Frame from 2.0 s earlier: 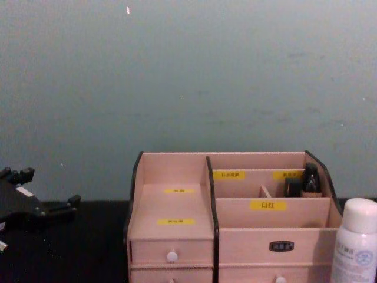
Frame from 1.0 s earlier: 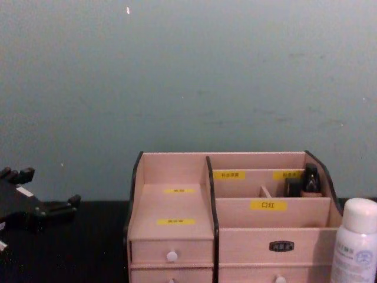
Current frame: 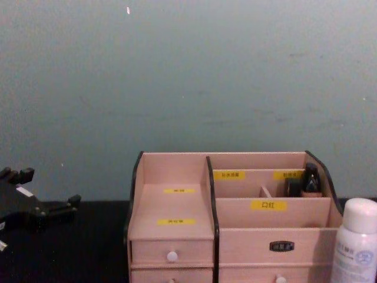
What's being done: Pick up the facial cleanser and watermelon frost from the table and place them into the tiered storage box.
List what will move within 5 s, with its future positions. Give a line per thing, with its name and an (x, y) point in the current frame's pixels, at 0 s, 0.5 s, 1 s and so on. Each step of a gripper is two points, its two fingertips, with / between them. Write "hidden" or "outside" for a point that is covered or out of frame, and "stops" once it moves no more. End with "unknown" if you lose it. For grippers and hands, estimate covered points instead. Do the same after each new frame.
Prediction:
white spray bottle: (355, 255) (355, 255) (355, 255) (355, 255) (355, 255) (355, 255) (356, 254) (357, 254) (344, 225) (322, 175) (300, 126)
robot's right gripper: (368, 205)/outside outside outside (372, 282)/outside (340, 270)/outside (331, 270)/(375, 250) (337, 266)/(369, 252) (340, 265)/(367, 253) (338, 255)/(364, 242) (327, 153)/(352, 143) (286, 117)/(309, 109)

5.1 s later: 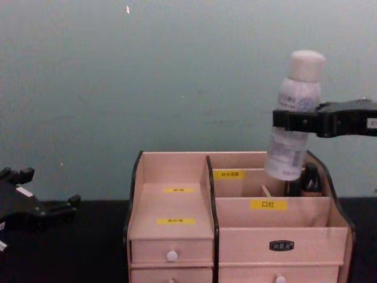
white spray bottle: (295, 116) (269, 130) (255, 139) (248, 144) (246, 159) (246, 174) (247, 177) (245, 178) stops
robot's right gripper: (278, 119)/(300, 111) (250, 134)/(271, 127) (242, 138)/(262, 131) (235, 144)/(255, 137) (233, 162)/(253, 154) (233, 178)/(253, 170) (233, 181)/(254, 173) (228, 183)/(260, 169) (227, 180)/(261, 166) (239, 156)/(274, 140) (292, 230)/(320, 198)

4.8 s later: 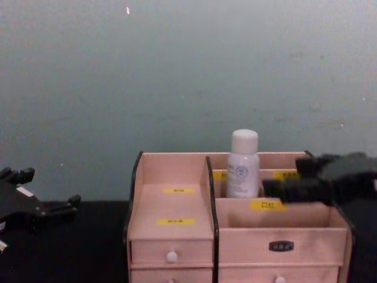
frosted cream jar with blue lid: hidden hidden hidden hidden hidden hidden hidden hidden hidden (319, 272) (250, 192)
robot's right gripper: (266, 186)/(299, 163) outside/(345, 254) outside outside outside outside outside outside outside (318, 282)/(331, 246) (247, 189)/(263, 162)

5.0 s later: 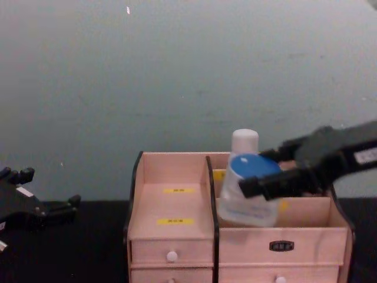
frosted cream jar with blue lid: (250, 192) (224, 189) (197, 187) (170, 185) (169, 187) (168, 189) (168, 191) stops
robot's right gripper: (247, 189)/(263, 162) (187, 159)/(205, 138) (164, 171)/(182, 153) (162, 181)/(181, 163) (160, 185)/(179, 167) (159, 185)/(180, 165) (157, 187)/(183, 163) (155, 147)/(182, 125) (240, 74)/(278, 56) (365, 142)/outside outside

